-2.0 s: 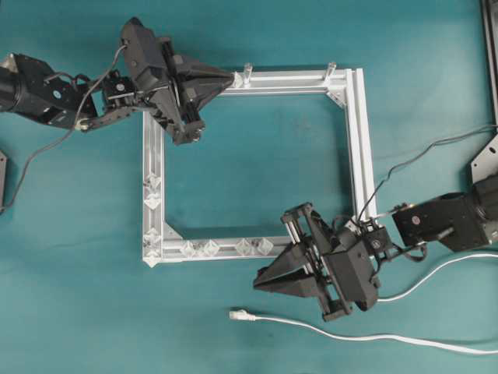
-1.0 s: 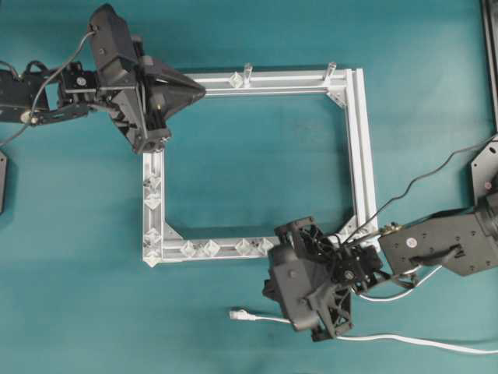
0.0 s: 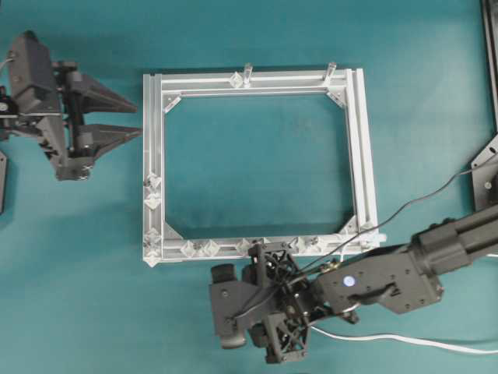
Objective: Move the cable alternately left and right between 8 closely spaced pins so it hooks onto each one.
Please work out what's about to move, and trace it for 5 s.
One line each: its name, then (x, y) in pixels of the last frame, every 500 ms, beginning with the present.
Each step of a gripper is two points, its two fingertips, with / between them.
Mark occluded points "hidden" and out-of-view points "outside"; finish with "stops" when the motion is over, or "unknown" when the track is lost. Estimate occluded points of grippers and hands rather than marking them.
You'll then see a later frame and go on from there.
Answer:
white network cable: (385, 304) (385, 304) (388, 305) (391, 306) (395, 308) (405, 309) (411, 305) (410, 301) (410, 299) stops
left gripper: (138, 108)/(142, 132) (111, 112)/(116, 135) (91, 115)/(95, 139) (71, 117)/(74, 143) (57, 119)/(59, 145) (54, 121)/(55, 147) (55, 125)/(55, 151) (56, 132)/(55, 159) (57, 136)/(56, 162) stops
right gripper: (262, 300)/(268, 323) (265, 305)/(268, 326) (272, 307)/(275, 322) (280, 309)/(282, 318) (296, 310)/(296, 314) (326, 300)/(325, 305) (356, 268)/(354, 272) (361, 252)/(358, 255) (363, 244)/(360, 248) (363, 244)/(360, 247) (361, 237)/(357, 240)

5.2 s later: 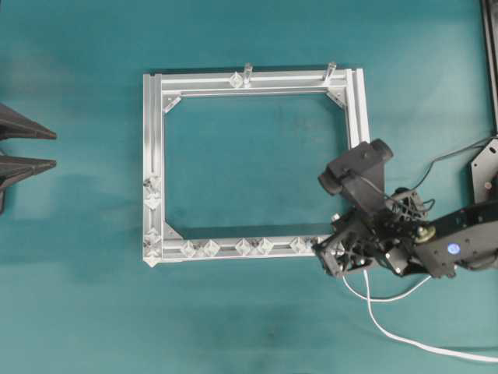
white network cable: (409, 295) (405, 286) (400, 282) (397, 283) (395, 284) (393, 284) (391, 285) (390, 286) stops
right gripper: (359, 233)/(356, 236) (349, 208)/(346, 211) (329, 199)/(326, 202) (313, 206)/(310, 209) (305, 215)/(302, 219) (297, 225)/(294, 228) (299, 237)/(295, 240) (300, 244)/(296, 246) (301, 248)/(297, 250) (303, 263)/(299, 265) (303, 287)/(299, 289)

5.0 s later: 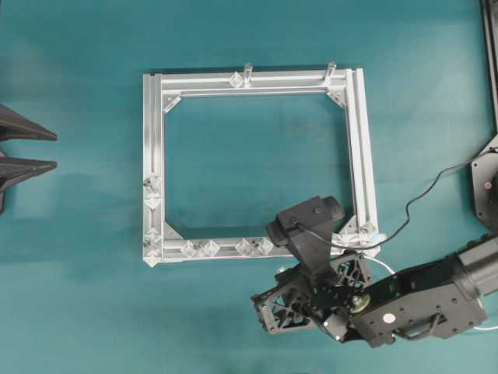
white network cable: (386, 286) (382, 283) (378, 280) (376, 279) (375, 278) (374, 277) (374, 276) (373, 274) (370, 270) (366, 267) (359, 265)
right gripper: (303, 287)/(299, 289) (278, 290)/(274, 292) (258, 290)/(254, 292) (251, 279)/(247, 281) (247, 261)/(243, 263) (246, 257)/(242, 259) (245, 253)/(241, 255) (244, 241)/(240, 243) (239, 217)/(235, 220) (229, 207)/(225, 209) (209, 205)/(205, 208)

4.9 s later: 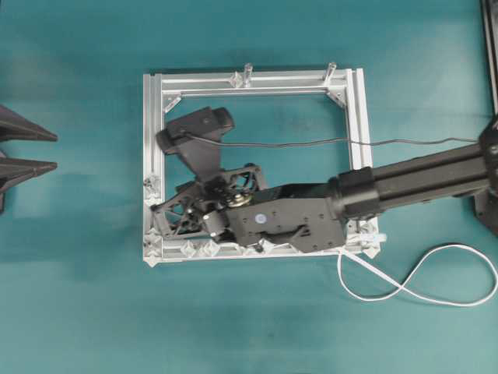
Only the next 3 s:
white network cable: (361, 266) (352, 264) (352, 266) (352, 268) (351, 268) (348, 268) (345, 269)
right gripper: (213, 204)/(209, 206) (195, 209)/(191, 211) (194, 226)/(190, 229) (195, 241)/(191, 243) (195, 247)/(191, 249) (197, 257)/(193, 260) (199, 269)/(195, 271)

